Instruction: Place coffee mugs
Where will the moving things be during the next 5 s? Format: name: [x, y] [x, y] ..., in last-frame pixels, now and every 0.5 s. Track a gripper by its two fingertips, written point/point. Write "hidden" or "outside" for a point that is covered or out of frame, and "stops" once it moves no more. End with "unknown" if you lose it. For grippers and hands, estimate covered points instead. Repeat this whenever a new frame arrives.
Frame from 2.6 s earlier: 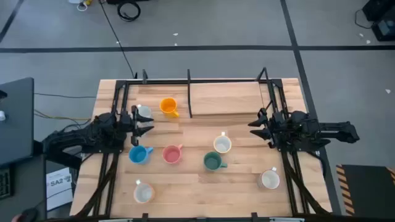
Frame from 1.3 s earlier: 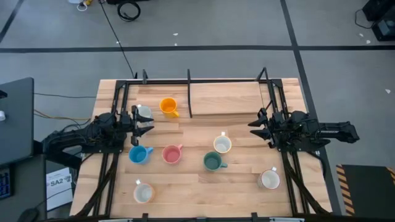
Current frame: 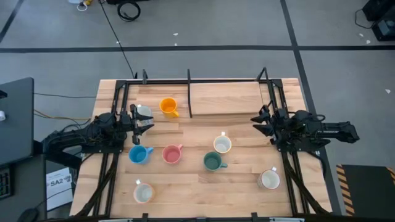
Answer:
robot's right gripper: [253, 124]/[251, 118] [255, 117]/[253, 111] [237, 117]/[237, 111] [228, 120]/[228, 113] [228, 124]/[226, 118] [227, 131]/[223, 126] [227, 134]/[222, 130] [226, 138]/[221, 134] [228, 144]/[224, 140] [227, 144]/[225, 142] [224, 139]/[223, 136]

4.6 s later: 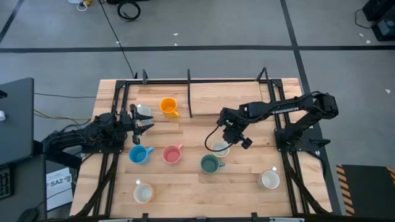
white mug with pink pattern: [220, 147] [216, 140] [212, 132] [207, 121] [207, 119] [209, 122] [206, 114] [203, 106] [210, 107] [220, 115] [225, 140]
robot's right gripper: [227, 144]/[225, 142] [223, 138]/[221, 135] [219, 131]/[218, 128] [216, 122]/[215, 119] [215, 119]/[215, 116] [218, 123]/[218, 120] [216, 122]/[216, 119] [211, 108]/[211, 105] [210, 95]/[210, 93] [214, 101]/[214, 101] [218, 108]/[218, 108]

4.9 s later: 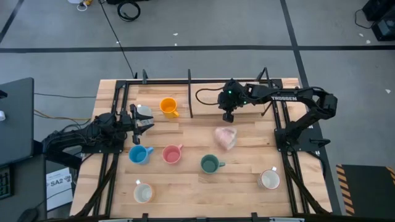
white mug with pink pattern: [226, 138] [222, 150] [222, 150] [222, 150] [222, 150] [222, 150] [221, 150] [219, 149] [219, 147] [222, 134] [226, 122]
robot's right gripper: [219, 108]/[219, 108] [220, 115]/[220, 115] [221, 131]/[221, 129] [229, 151]/[227, 144] [233, 163]/[233, 154] [235, 159]/[237, 151] [231, 157]/[233, 148] [227, 153]/[230, 146] [227, 147]/[228, 145] [226, 146]/[226, 146] [230, 128]/[230, 127]

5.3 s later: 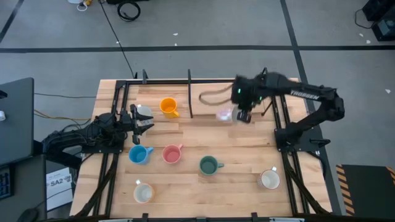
white mug with pink pattern: [228, 115] [245, 98] [254, 96] [253, 99] stops
robot's right gripper: [239, 108]/[240, 108] [256, 88]/[256, 88] [259, 91]/[259, 91] [261, 94]/[261, 93] [260, 94]/[261, 93] [260, 95]/[261, 93] [260, 96]/[261, 91] [256, 87]/[258, 82] [246, 85]/[249, 80] [252, 104]/[254, 99] [252, 105]/[254, 99]

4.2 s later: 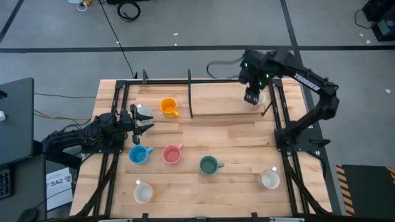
white mug with pink pattern: [254, 100] [254, 100] [254, 100] [255, 99] [255, 99] [253, 90] [252, 81] [253, 83] stops
robot's right gripper: [248, 96]/[250, 91] [252, 108]/[254, 102] [251, 105]/[254, 99] [252, 105]/[254, 100] [252, 101]/[252, 101] [249, 92]/[249, 92] [251, 85]/[251, 84] [251, 86]/[251, 86] [252, 86]/[252, 85] [250, 87]/[252, 83] [245, 88]/[248, 81]

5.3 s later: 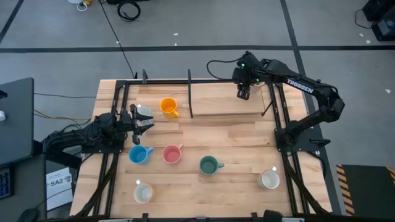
white mug with dark rim: [269, 179] [269, 179] [269, 179] [269, 179] [269, 179] [270, 178] [271, 175] hidden [235, 134] [231, 127] [225, 115]
robot's right gripper: [236, 87]/[238, 80] [239, 131]/[241, 125] [256, 162]/[262, 157] [260, 175]/[268, 173] [258, 179]/[265, 177] [259, 178]/[267, 177] [263, 178]/[264, 177] [258, 168]/[259, 167] [245, 145]/[245, 144] [236, 128]/[235, 127] [232, 119]/[231, 118]

